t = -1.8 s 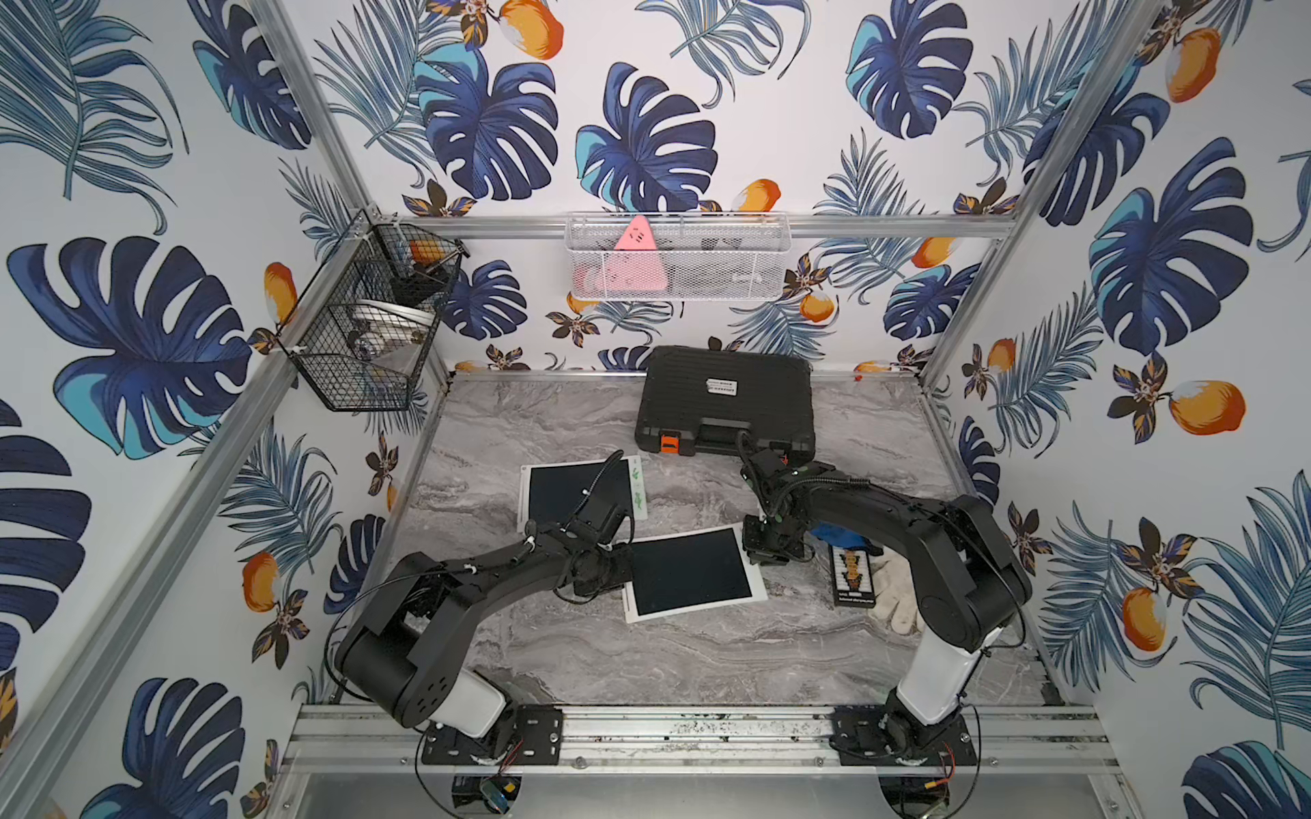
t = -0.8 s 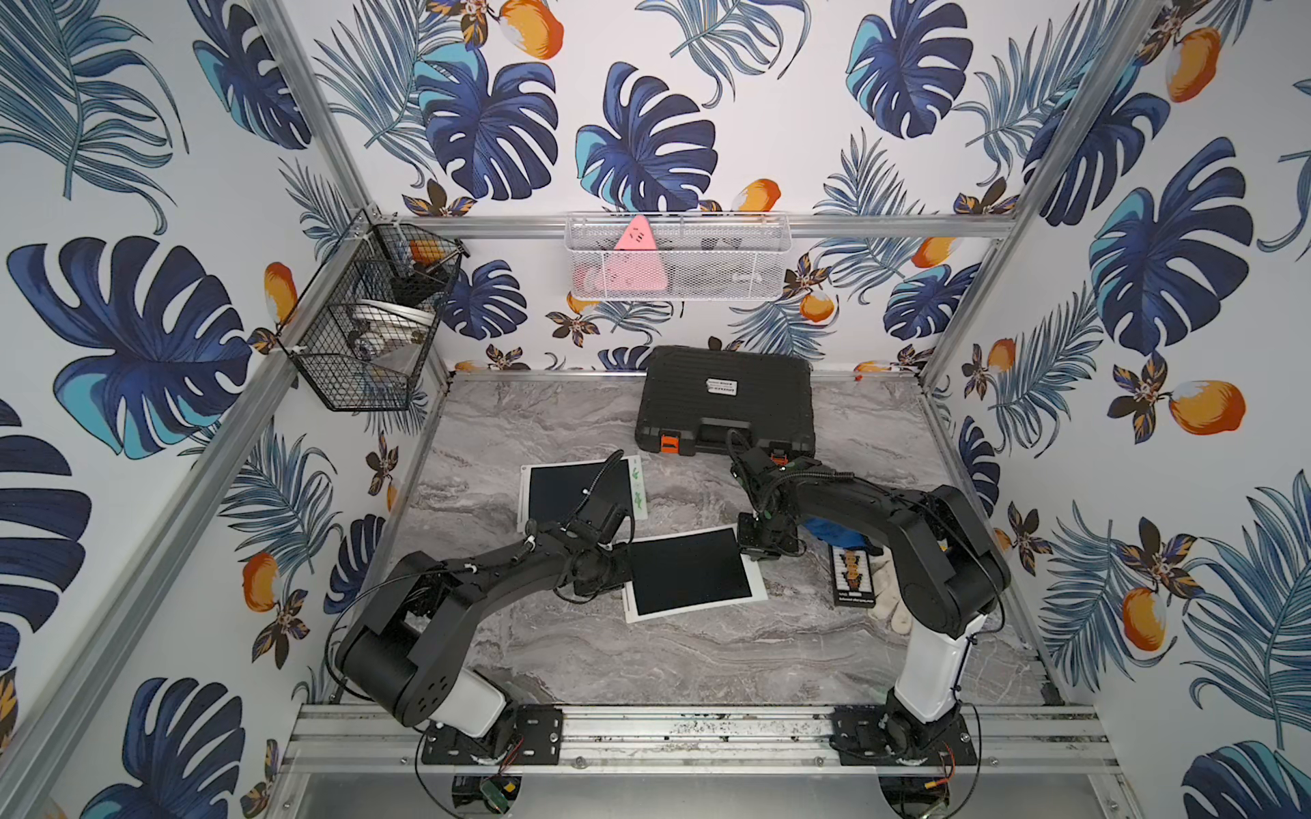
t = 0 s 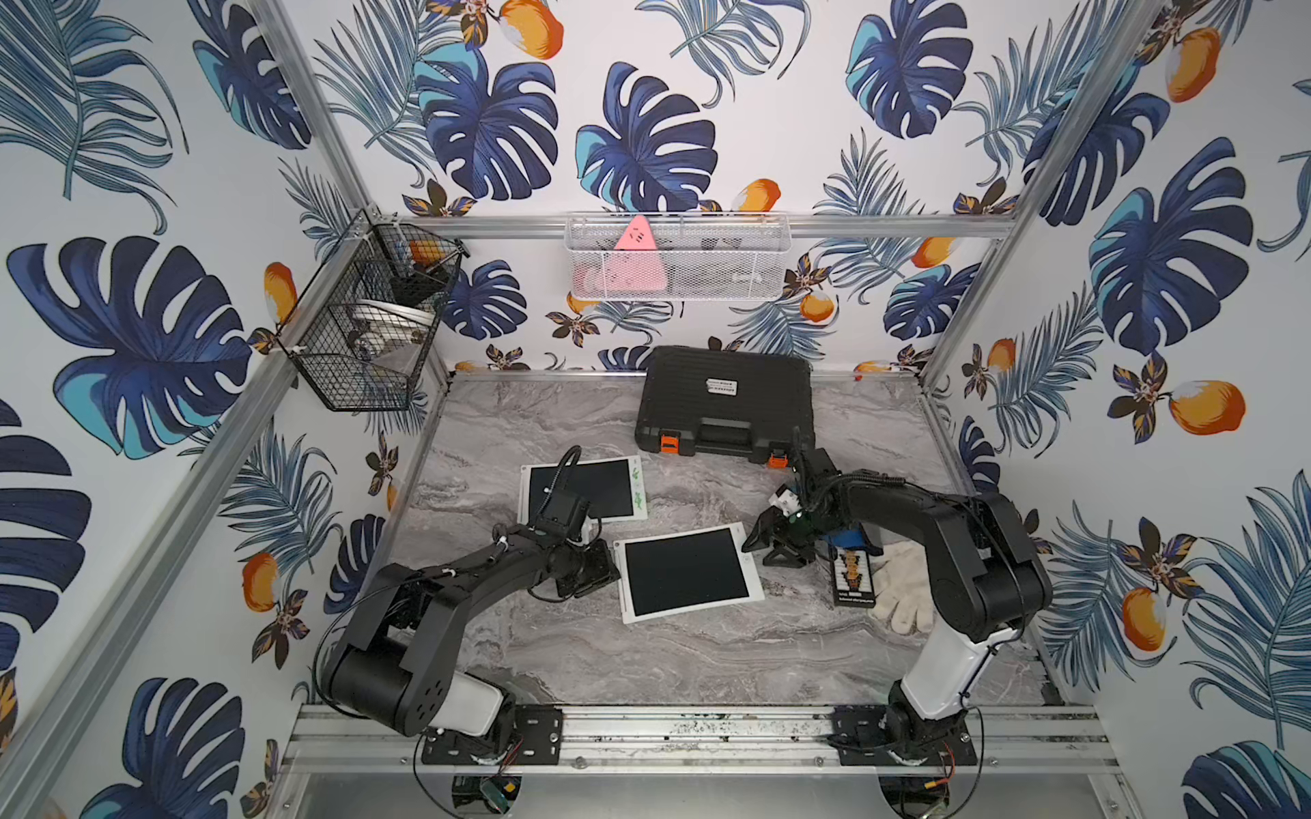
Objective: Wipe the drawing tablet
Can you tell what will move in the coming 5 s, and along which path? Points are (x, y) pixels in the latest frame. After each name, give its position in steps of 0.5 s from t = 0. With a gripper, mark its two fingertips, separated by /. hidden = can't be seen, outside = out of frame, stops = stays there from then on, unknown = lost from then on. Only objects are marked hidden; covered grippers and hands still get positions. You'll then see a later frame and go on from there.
robot's left gripper: (602, 587)/(616, 580) (609, 589)/(622, 581) (609, 589)/(619, 581) (613, 587)/(622, 579) (615, 588)/(623, 580) (616, 588)/(624, 580) (616, 587)/(623, 579) (616, 588)/(624, 580) (612, 586)/(621, 577) (590, 552)/(601, 542) (592, 543)/(605, 533)
robot's right gripper: (744, 550)/(764, 561) (733, 552)/(749, 565) (737, 555)/(749, 567) (740, 544)/(755, 552) (736, 561)/(749, 570) (735, 538)/(743, 548) (738, 538)/(742, 543) (739, 556)/(741, 558) (740, 548)/(741, 548) (762, 491)/(764, 490) (730, 534)/(732, 532)

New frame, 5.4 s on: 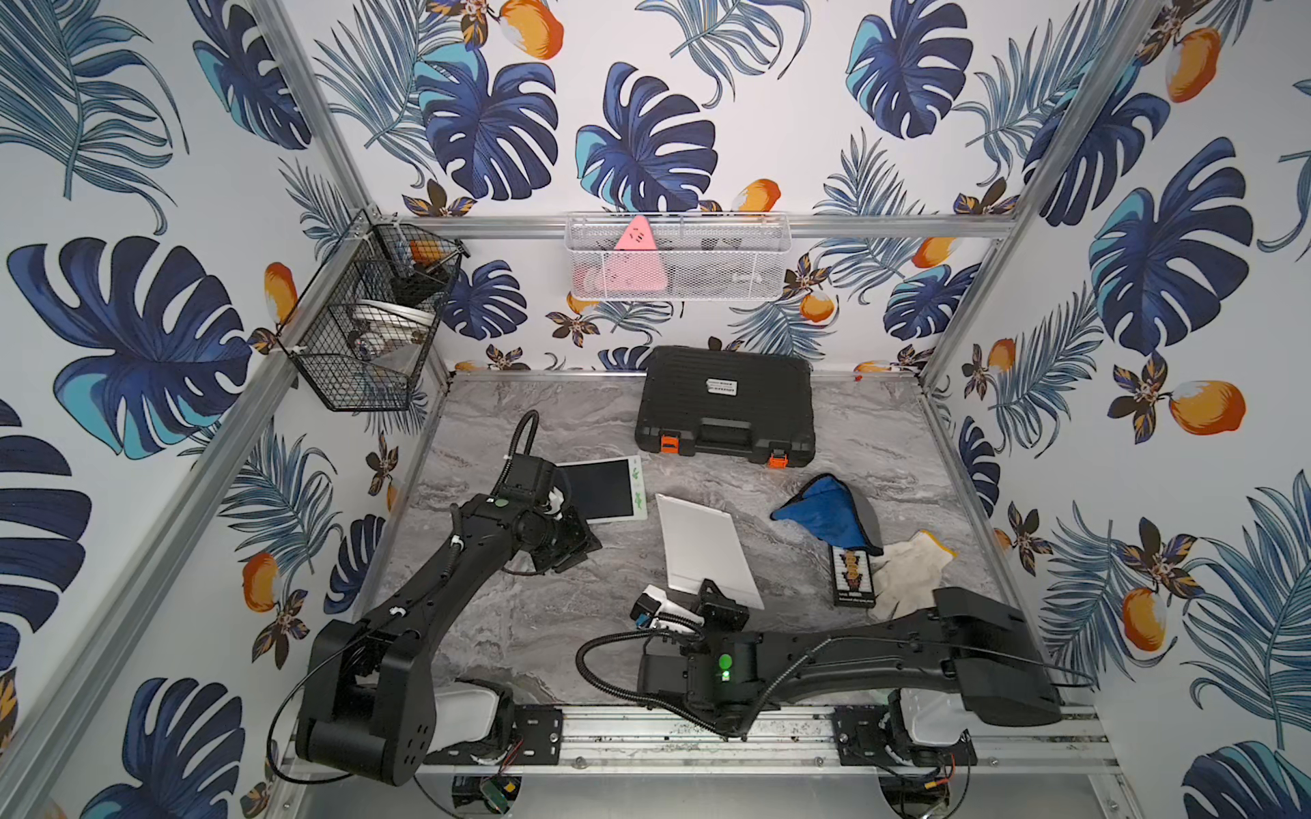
white drawing tablet: (707, 551) (712, 563) (718, 575) (720, 577) (717, 580) (707, 588) stops
blue and grey cloth: (830, 514) (830, 514) (830, 514) (830, 514) (830, 514) (830, 514) (822, 516) (815, 518) (807, 520) (792, 534) (802, 484)
robot's left gripper: (588, 553)/(601, 543) (586, 559)/(600, 549) (591, 577)/(606, 567) (642, 610)/(665, 599) (691, 625)/(718, 616) (734, 636)/(762, 630) (711, 598)/(743, 592) (635, 585)/(663, 572) (626, 592)/(653, 579) (617, 592)/(639, 581) (609, 594)/(628, 586)
robot's right gripper: (708, 582)/(709, 580) (713, 607)/(714, 605) (714, 604)/(745, 572) (773, 545)/(813, 555) (737, 529)/(768, 544) (687, 532)/(713, 544) (765, 477)/(799, 491) (832, 491)/(876, 510) (782, 503)/(821, 510) (769, 523)/(792, 522) (812, 440)/(816, 441)

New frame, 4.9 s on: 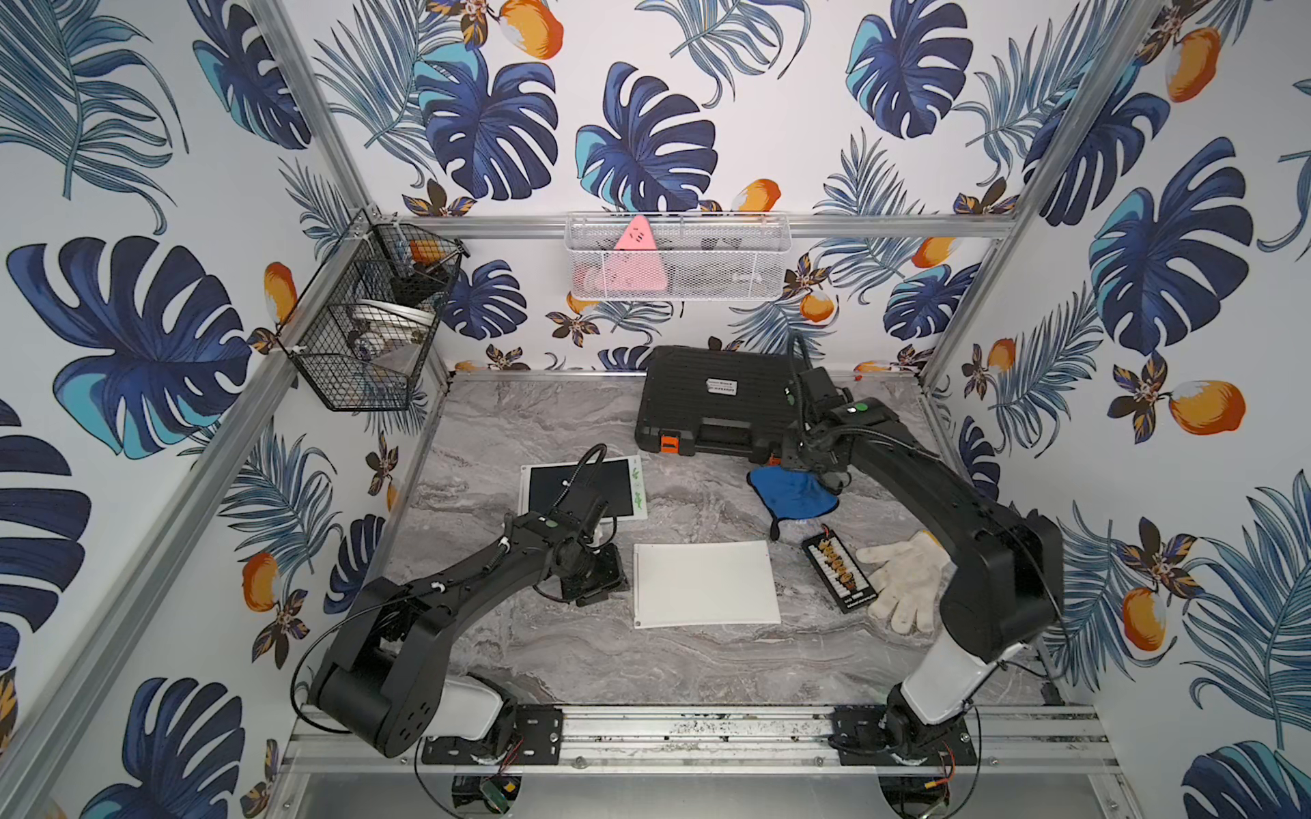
blue and grey cloth: (793, 493) (795, 513) (767, 577) (733, 598) (714, 586) (709, 596) (703, 592) (748, 557) (711, 547) (740, 532) (746, 541)
robot's left gripper: (609, 593)/(629, 585) (611, 596)/(628, 589) (626, 597)/(642, 594) (639, 597)/(648, 595) (642, 596)/(650, 594) stops
robot's right gripper: (800, 457)/(804, 457) (767, 524)/(771, 524) (764, 543)/(768, 543) (709, 558)/(713, 558) (702, 537)/(736, 538) (694, 606)/(733, 595) (708, 591)/(717, 588) (771, 562)/(773, 562) (726, 549)/(728, 549) (749, 537)/(750, 537) (772, 562)/(773, 562)

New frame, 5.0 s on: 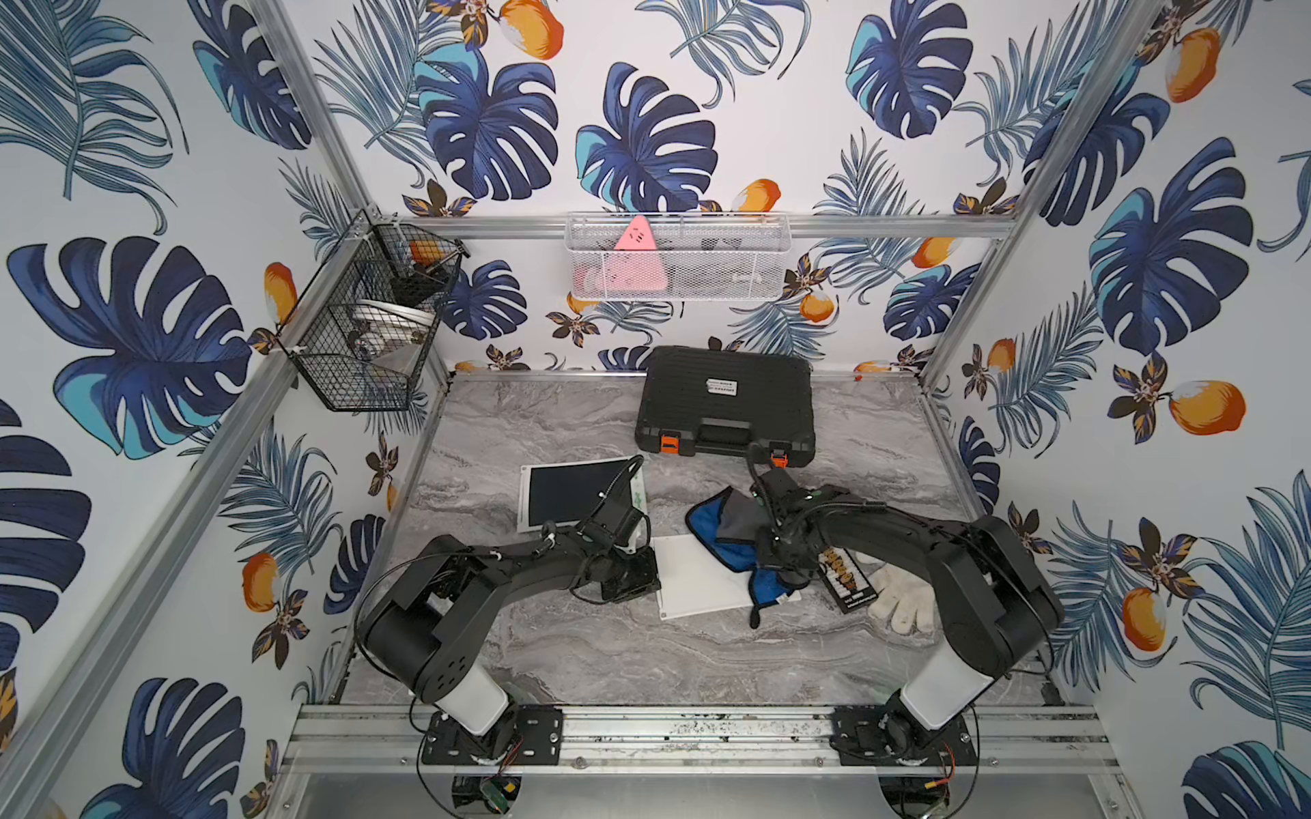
blue and grey cloth: (746, 541) (711, 579) (754, 538) (698, 546) (682, 538) (721, 524) (762, 526) (758, 534) (760, 538) (745, 549) (714, 562)
robot's left gripper: (650, 591)/(653, 590) (650, 590)/(652, 589) (649, 590)/(651, 589) (649, 590)/(651, 589) (646, 589)/(649, 588) (642, 588)/(644, 588) (642, 589)/(644, 588) (642, 589)/(644, 588) (642, 589)/(644, 588) (623, 588)/(626, 587) (616, 590)/(618, 589)
robot's right gripper: (772, 562)/(773, 562) (717, 584)/(719, 584) (783, 559)/(784, 559) (681, 558)/(682, 558) (683, 545)/(684, 545) (739, 520)/(740, 520) (784, 510)/(785, 510) (761, 533)/(782, 532) (770, 538)/(773, 538) (798, 538)/(801, 538) (750, 557)/(752, 556)

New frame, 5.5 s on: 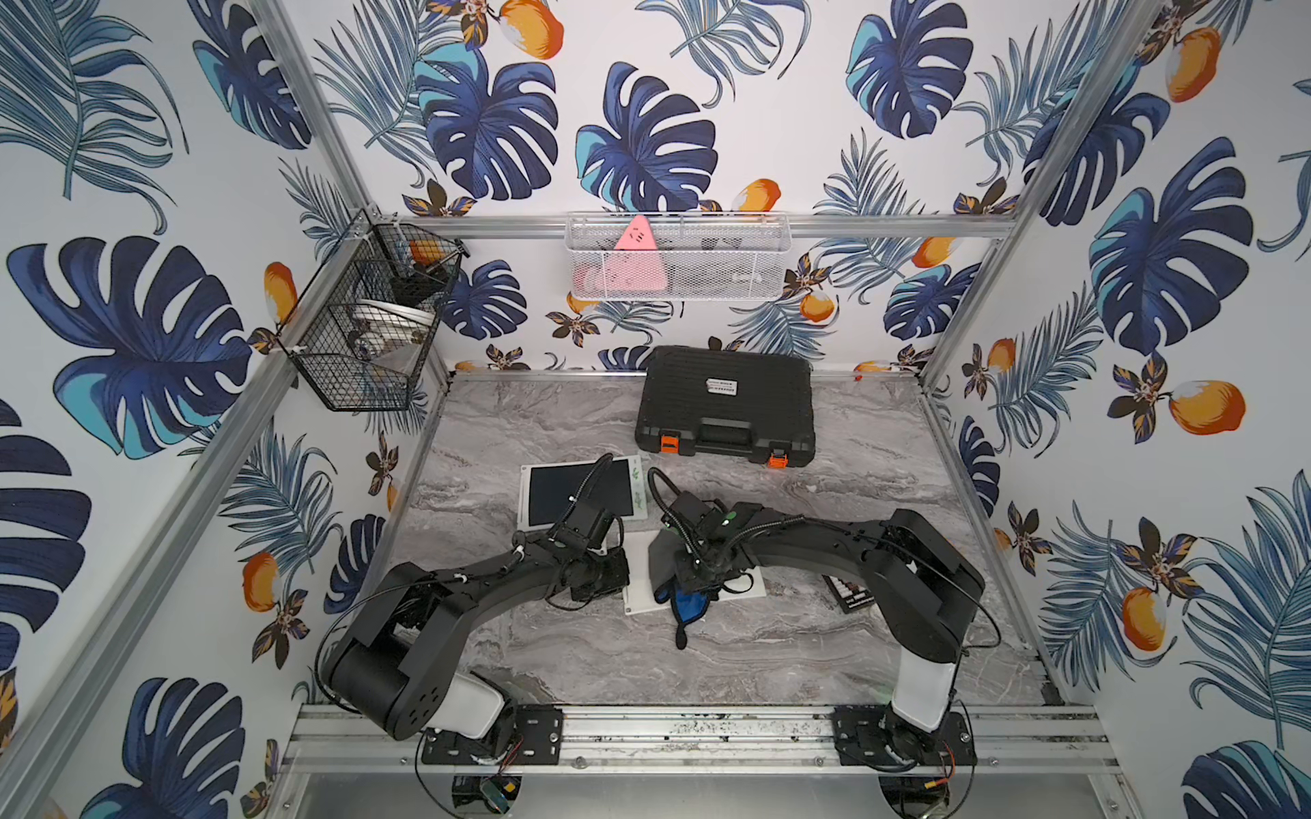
white drawing tablet: (692, 565) (696, 565) (696, 565) (696, 565) (696, 565) (701, 565) (713, 566) (725, 567) (724, 569) (719, 571) (709, 579)
blue and grey cloth: (682, 575) (711, 569) (735, 559) (721, 552) (698, 546) (690, 541) (705, 536) (720, 531) (723, 549) (723, 571) (768, 573)
robot's left gripper: (619, 588)/(622, 587) (622, 585)/(624, 584) (622, 584)/(625, 583) (623, 585)/(626, 584) (624, 583)/(626, 583) (637, 579)/(639, 578) (654, 578)/(656, 578) (654, 578)/(656, 577) (651, 580)/(654, 579) (646, 587)/(648, 586) (633, 595)/(636, 595)
robot's right gripper: (695, 577)/(697, 576) (719, 568)/(722, 567) (750, 556)/(753, 555) (688, 563)/(691, 563) (739, 547)/(742, 546) (729, 535)/(731, 535) (695, 541)/(697, 540) (745, 520)/(748, 520) (717, 535)/(720, 535) (732, 564)/(734, 563) (781, 568)/(783, 568)

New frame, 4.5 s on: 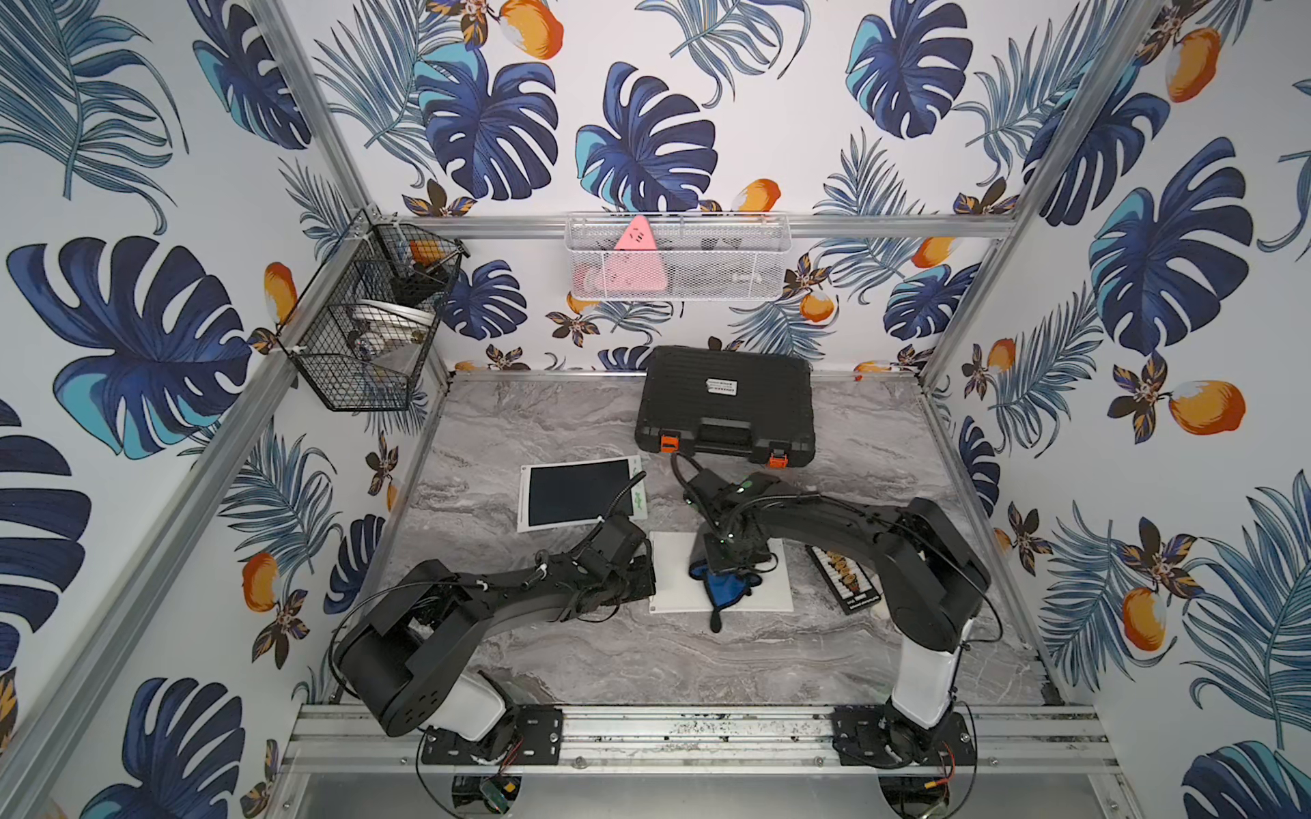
blue and grey cloth: (723, 571) (768, 573) (789, 579) (721, 598) (741, 594) (760, 590) (705, 583) (774, 570) (765, 581) (721, 600) (709, 606)
robot's left gripper: (646, 587)/(648, 586) (633, 595)/(636, 595) (631, 597)/(633, 597) (632, 598)/(634, 598) (634, 600)/(636, 599) (636, 608)/(638, 608) stops
robot's right gripper: (732, 564)/(734, 563) (781, 568)/(783, 568) (800, 575)/(803, 575) (729, 591)/(732, 590) (672, 598)/(675, 598) (777, 585)/(779, 586) (692, 587)/(694, 587) (800, 573)/(803, 574) (812, 572)/(815, 573) (719, 592)/(733, 589) (712, 601)/(732, 596)

